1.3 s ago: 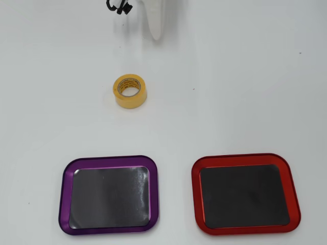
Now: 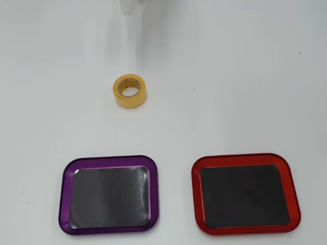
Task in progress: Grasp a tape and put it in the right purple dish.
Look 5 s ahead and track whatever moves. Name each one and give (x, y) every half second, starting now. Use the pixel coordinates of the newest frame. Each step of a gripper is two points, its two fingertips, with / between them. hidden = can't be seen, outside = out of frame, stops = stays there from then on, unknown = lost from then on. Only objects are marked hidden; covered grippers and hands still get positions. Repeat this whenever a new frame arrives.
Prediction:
yellow tape roll: (130, 91) (130, 91) (130, 91) (130, 91) (131, 88) (129, 74) (126, 44) (131, 43) (126, 102) (122, 161) (118, 207)
gripper: (131, 19)/(131, 20) (131, 51)/(131, 64) (129, 70)/(128, 83) (131, 76)/(131, 89) (132, 77)/(132, 90) (132, 77)/(132, 78) (129, 27)/(129, 27) (137, 75)/(137, 75) (125, 157)/(125, 157) (121, 157)/(121, 157) (110, 156)/(110, 157)

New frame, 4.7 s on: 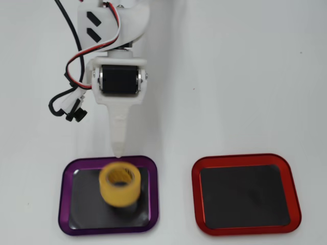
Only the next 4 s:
yellow tape roll: (120, 184) (118, 207) stops
gripper: (116, 156)/(116, 156) (116, 148)/(117, 150) (109, 35)/(106, 35) (131, 11)/(124, 10) (144, 40)/(140, 46) (145, 37)/(144, 37) stops

